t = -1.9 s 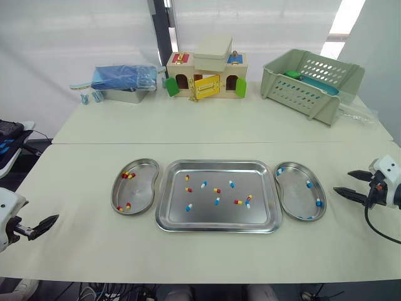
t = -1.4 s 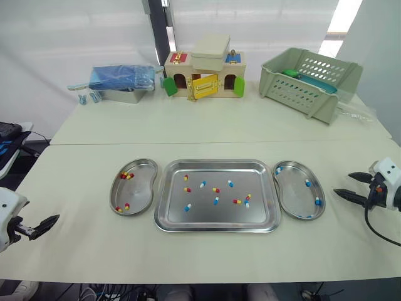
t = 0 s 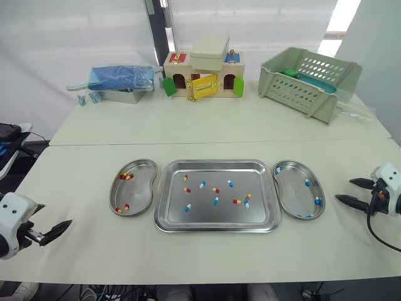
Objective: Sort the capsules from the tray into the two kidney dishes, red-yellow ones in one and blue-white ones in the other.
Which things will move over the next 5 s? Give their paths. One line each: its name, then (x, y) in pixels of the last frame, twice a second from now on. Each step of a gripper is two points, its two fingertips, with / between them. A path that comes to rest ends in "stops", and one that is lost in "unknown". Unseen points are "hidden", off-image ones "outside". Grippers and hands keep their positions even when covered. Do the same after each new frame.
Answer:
blue-white capsule: (187, 208) (190, 207) (191, 208) (191, 208) (191, 208) (189, 208) (187, 208) (185, 207) (188, 200) (228, 177) (288, 178)
left gripper: (46, 205)/(73, 219) (98, 216)/(127, 236) (125, 227)/(156, 250) (129, 236)/(161, 257) (128, 238)/(161, 258) (126, 241)/(159, 259) (125, 245)/(159, 264) (126, 247)/(160, 265) (124, 242)/(159, 259) (134, 232)/(167, 253) (155, 227)/(181, 257)
right gripper: (349, 181)/(335, 196) (350, 176)/(337, 192) (349, 166)/(339, 182) (292, 155)/(294, 179) (218, 170)/(232, 199) (181, 197)/(197, 222) (184, 203)/(193, 219) (184, 204)/(188, 211) (187, 198)/(190, 203) (227, 175)/(228, 180) (287, 176)/(287, 180)

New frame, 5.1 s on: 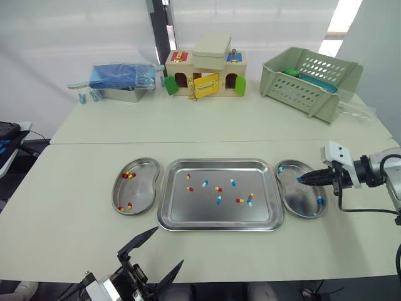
blue-white capsule: (301, 179) (296, 184) (291, 188) (289, 189) (288, 188) (290, 189) stops
left gripper: (159, 226)/(184, 259) (106, 213)/(133, 237) (53, 200)/(82, 216) (43, 199)/(71, 214) (45, 194)/(71, 209) (46, 200)/(70, 216) (83, 185)/(102, 206) (148, 177)/(154, 202) (188, 181)/(186, 200) (193, 184)/(192, 202) (192, 189)/(191, 193)
right gripper: (300, 177)/(299, 182) (321, 179)/(317, 189) (342, 181)/(335, 197) (342, 183)/(333, 201) (344, 185)/(334, 203) (347, 187)/(338, 207) (329, 214)/(325, 243) (311, 222)/(307, 254) (301, 226)/(294, 258) (301, 228)/(293, 259) (300, 227)/(290, 259)

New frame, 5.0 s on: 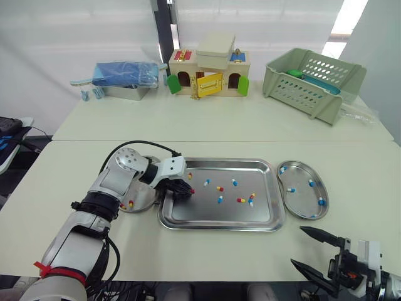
red-yellow capsule: (191, 191) (188, 194) (148, 182) (127, 186) (120, 193) stops
left gripper: (192, 189)/(191, 193) (189, 193)/(188, 197) (150, 180)/(149, 185) (130, 178)/(137, 189) (113, 182)/(132, 200) (80, 197)/(104, 211) (46, 211)/(76, 223) (64, 203)/(90, 217) (115, 181)/(132, 200) (169, 162)/(176, 187) (186, 164)/(187, 189)
right gripper: (300, 227)/(290, 259) (298, 226)/(290, 260) (292, 225)/(288, 261) (288, 220)/(287, 256) (298, 210)/(294, 243) (320, 192)/(311, 217) (342, 174)/(328, 192) (335, 176)/(321, 195) (309, 192)/(297, 217) (285, 204)/(276, 234) (286, 217)/(275, 246)

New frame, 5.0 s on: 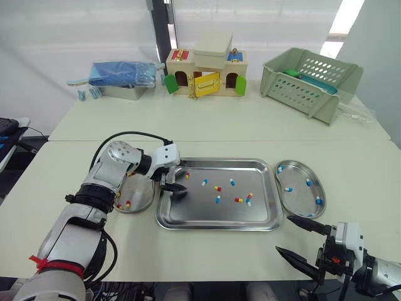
red-yellow capsule: (187, 176) (187, 176) (187, 177) (187, 178) (186, 179) (185, 179) (173, 175) (161, 170) (149, 165) (147, 165) (146, 166)
left gripper: (186, 164)/(187, 189) (189, 171)/(189, 186) (189, 172)/(189, 184) (188, 174)/(188, 183) (187, 175)/(187, 183) (185, 177)/(186, 183) (158, 177)/(165, 187) (130, 177)/(143, 190) (102, 177)/(122, 194) (84, 186)/(108, 202) (66, 195)/(95, 210)
right gripper: (286, 217)/(275, 246) (284, 213)/(271, 242) (284, 215)/(270, 243) (283, 215)/(270, 244) (282, 215)/(269, 243) (282, 214)/(269, 243) (293, 206)/(281, 234) (304, 198)/(293, 226) (315, 191)/(305, 218) (332, 182)/(320, 204) (349, 172)/(335, 191)

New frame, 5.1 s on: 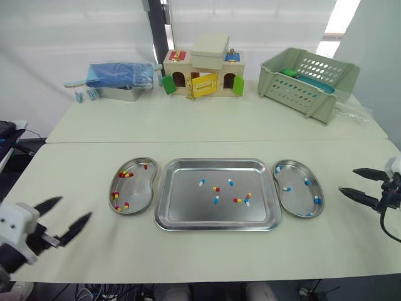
blue-white capsule: (202, 182) (202, 182) (202, 182) (199, 183) (196, 183) (196, 178) (219, 174) (301, 193) (303, 204) stops
left gripper: (63, 197)/(92, 212) (128, 225)/(153, 249) (140, 232)/(170, 256) (135, 232)/(167, 254) (130, 233)/(165, 252) (129, 234)/(163, 254) (138, 229)/(168, 258) (161, 226)/(181, 270) (160, 230)/(178, 273) (107, 202)/(133, 229) (48, 199)/(76, 217)
right gripper: (352, 171)/(338, 188) (280, 161)/(277, 187) (212, 161)/(212, 186) (203, 170)/(203, 188) (195, 178)/(195, 188) (195, 176)/(196, 181) (219, 172)/(219, 177) (302, 188)/(300, 195) (307, 183)/(305, 200) (335, 177)/(329, 198) (350, 187)/(342, 210)

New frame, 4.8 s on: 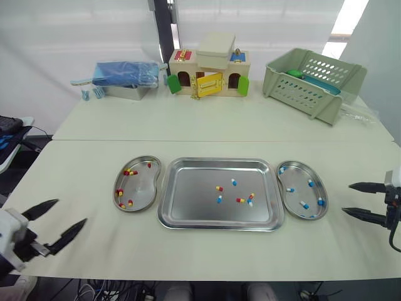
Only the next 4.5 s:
red-yellow capsule: (121, 192) (114, 196) (115, 195) (115, 196) (122, 192) (120, 193) stops
blue-white capsule: (219, 199) (215, 199) (216, 199) (216, 199) (220, 199) (219, 199) (219, 199) (224, 198) (251, 193) (279, 188)
left gripper: (59, 199)/(87, 218) (33, 198)/(59, 215) (44, 198)/(68, 215) (86, 193)/(105, 217) (130, 214)/(154, 244) (140, 233)/(164, 269) (142, 234)/(166, 270) (145, 235)/(167, 271) (153, 233)/(172, 273) (161, 230)/(176, 274)
right gripper: (348, 186)/(341, 209) (353, 189)/(344, 211) (351, 197)/(342, 219) (332, 191)/(326, 218) (259, 181)/(253, 209) (222, 186)/(213, 211) (220, 190)/(213, 209) (223, 193)/(219, 206) (250, 189)/(247, 199) (277, 184)/(275, 192)

